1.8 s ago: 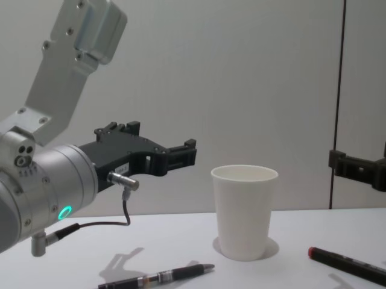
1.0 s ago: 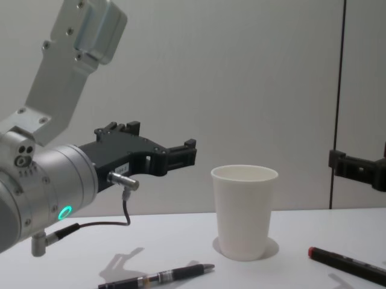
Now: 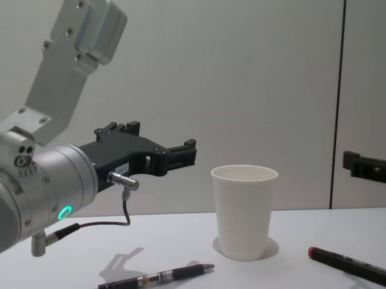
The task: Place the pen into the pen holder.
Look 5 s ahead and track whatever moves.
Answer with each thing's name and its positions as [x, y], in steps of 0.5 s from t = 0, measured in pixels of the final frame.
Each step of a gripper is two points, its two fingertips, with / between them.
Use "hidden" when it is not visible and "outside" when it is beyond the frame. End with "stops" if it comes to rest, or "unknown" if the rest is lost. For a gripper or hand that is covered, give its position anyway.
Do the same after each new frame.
right gripper: [349, 160]/[385, 151] [362, 176]/[385, 166] [375, 192]/[385, 180] [384, 211]/[385, 197] [372, 240]/[385, 222] [364, 257]/[385, 236] [355, 265]/[384, 243] [345, 272]/[381, 249] [340, 276]/[376, 255] [340, 275]/[370, 258] [342, 274]/[369, 259]

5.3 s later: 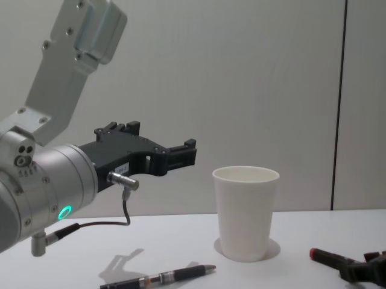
black marker with red ends: [358, 269] [360, 268] [362, 262] [358, 235] [353, 185] [341, 130] [315, 72] [270, 36] [257, 52] [244, 68] [232, 84]
right gripper: [344, 272]/[369, 259] [350, 267]/[368, 260] [355, 260]/[365, 256] [350, 233]/[361, 229] [342, 180]/[354, 177] [328, 122]/[342, 119] [301, 61]/[315, 57] [257, 23]/[271, 18] [245, 40]/[259, 35] [232, 57]/[246, 53] [220, 74]/[234, 70]

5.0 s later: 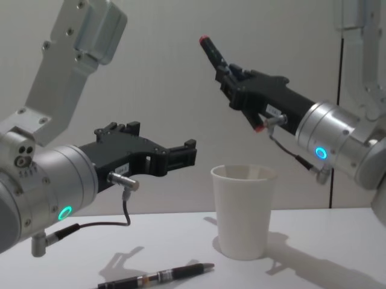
black marker with red ends: [232, 84] [227, 102] [227, 117] [226, 127] [243, 178] [246, 191] stops
right gripper: [220, 74]/[234, 70] [216, 92]/[229, 88] [216, 106]/[229, 102] [215, 117]/[228, 112] [206, 121]/[232, 114] [200, 123]/[240, 113] [221, 108]/[265, 100] [259, 90]/[306, 84] [273, 97]/[321, 92] [300, 124]/[351, 118] [323, 148]/[376, 140]

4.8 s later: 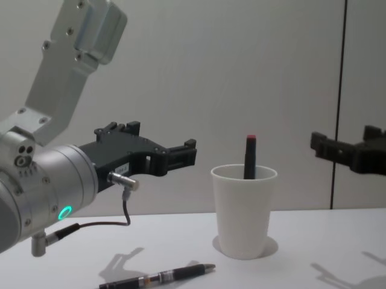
left gripper: [135, 126]/[191, 144] [135, 126]/[191, 144] [137, 127]/[193, 145] [135, 133]/[189, 152] [126, 149]/[178, 169] [125, 174]/[173, 198] [128, 200]/[173, 226] [131, 222]/[173, 249] [134, 244]/[174, 273] [133, 252]/[172, 280] [134, 254]/[170, 282]
right gripper: [316, 140]/[369, 133] [334, 158]/[385, 149] stops

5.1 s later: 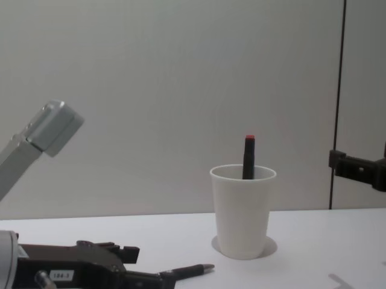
black retractable pen: [157, 279] [157, 279] [157, 279] [157, 279] [157, 279] [157, 279] [157, 279] [157, 279] [153, 278] [153, 266] [127, 222]
left gripper: [134, 255]/[170, 282] [137, 255]/[173, 282] [140, 256]/[176, 282] [141, 257]/[177, 283] [140, 261]/[176, 287] [138, 262]/[175, 288] [142, 264]/[171, 286] [147, 267]/[165, 281] [150, 271]/[158, 278] [150, 259]/[158, 266] [127, 214]/[135, 219]

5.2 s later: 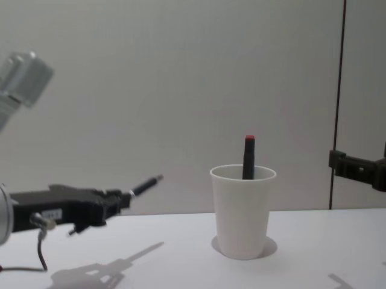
black retractable pen: [117, 204] [103, 151] [124, 111] [163, 93] [201, 89] [226, 89] [238, 90] [242, 90] stops
left gripper: [118, 196]/[126, 200] [101, 143]/[112, 147] [119, 102]/[131, 106] [158, 84]/[170, 89] [195, 80]/[207, 84] [221, 80]/[234, 84] [233, 80]/[245, 85] [238, 80]/[250, 85] stops
right gripper: [334, 158]/[385, 149] [334, 158]/[385, 149] [334, 158]/[385, 149] [334, 158]/[385, 149] [334, 158]/[385, 149] [334, 158]/[385, 149] [333, 158]/[385, 149] [330, 150]/[383, 146] [327, 126]/[375, 136] [329, 92]/[367, 122] [326, 56]/[351, 105]

